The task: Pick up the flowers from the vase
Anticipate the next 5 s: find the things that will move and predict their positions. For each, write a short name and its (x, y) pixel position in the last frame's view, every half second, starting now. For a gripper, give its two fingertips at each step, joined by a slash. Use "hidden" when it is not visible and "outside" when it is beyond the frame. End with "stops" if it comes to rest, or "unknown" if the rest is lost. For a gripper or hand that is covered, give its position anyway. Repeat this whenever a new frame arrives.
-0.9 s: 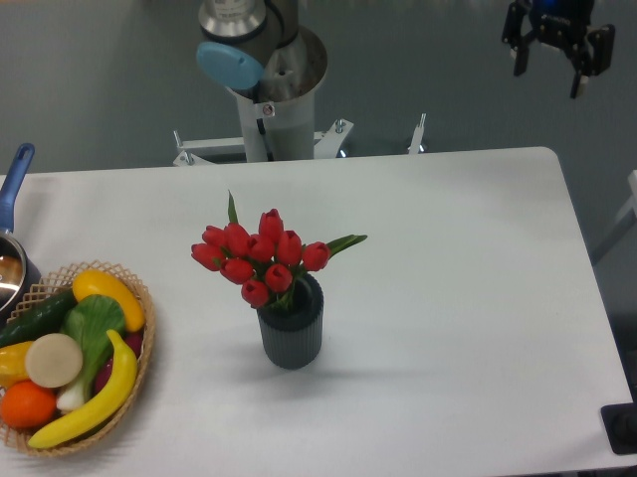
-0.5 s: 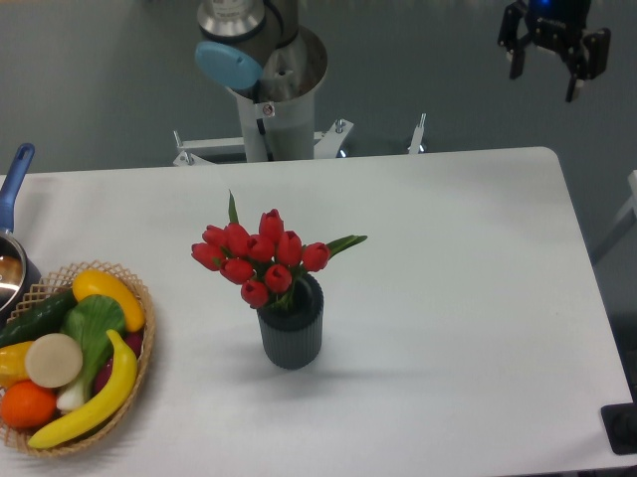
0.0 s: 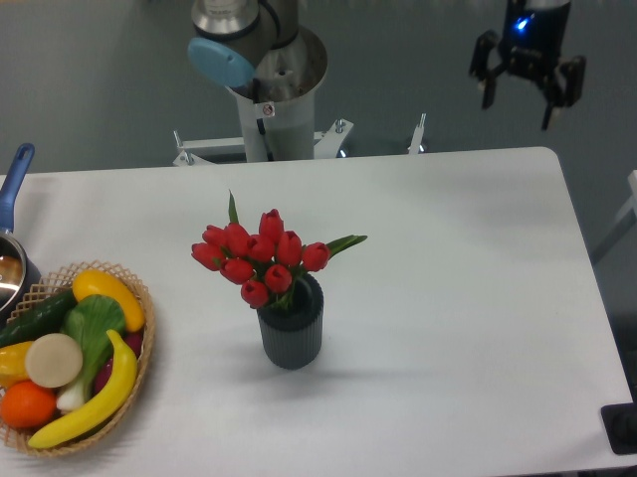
red tulip bouquet: (268, 260) (268, 260) (268, 260) (268, 260) (267, 261) (264, 268) (260, 267) (262, 243) (267, 213) (281, 179) (344, 154)
gripper: (545, 123)/(489, 104) (480, 192)/(421, 178) (422, 233)/(366, 210) (343, 283)/(296, 247) (308, 298)/(267, 258) (288, 304)/(255, 269) (281, 299)/(261, 278) (282, 283)/(258, 261) (284, 256)/(256, 234) (305, 216)/(272, 194) (373, 186)/(335, 167)

